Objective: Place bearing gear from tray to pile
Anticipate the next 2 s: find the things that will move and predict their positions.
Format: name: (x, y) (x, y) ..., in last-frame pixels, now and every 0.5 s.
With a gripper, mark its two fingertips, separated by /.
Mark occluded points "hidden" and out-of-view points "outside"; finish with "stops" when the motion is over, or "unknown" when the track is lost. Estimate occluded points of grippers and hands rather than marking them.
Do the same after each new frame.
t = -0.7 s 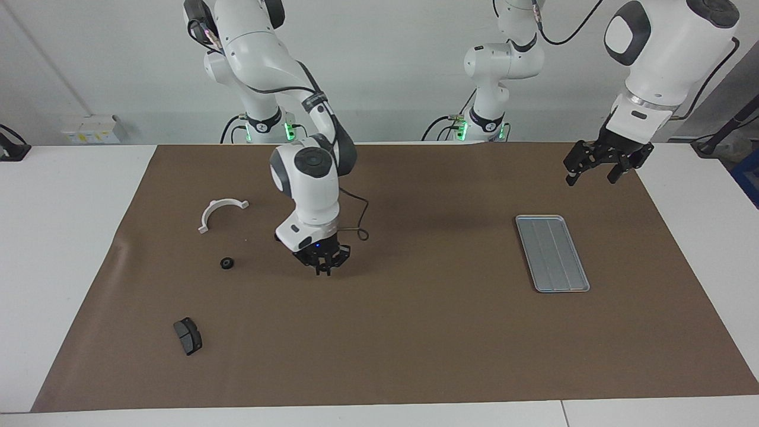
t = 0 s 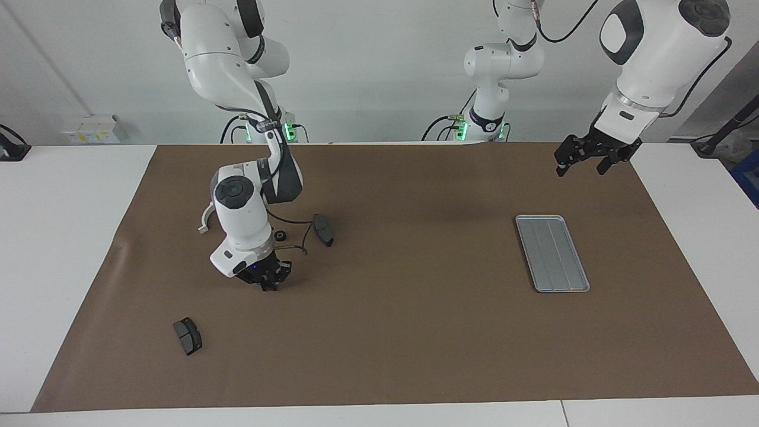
robot's right gripper: (260, 291)/(275, 290) (236, 275)/(273, 275) (213, 219)/(254, 222) (180, 169)/(224, 174) (180, 164)/(223, 169)

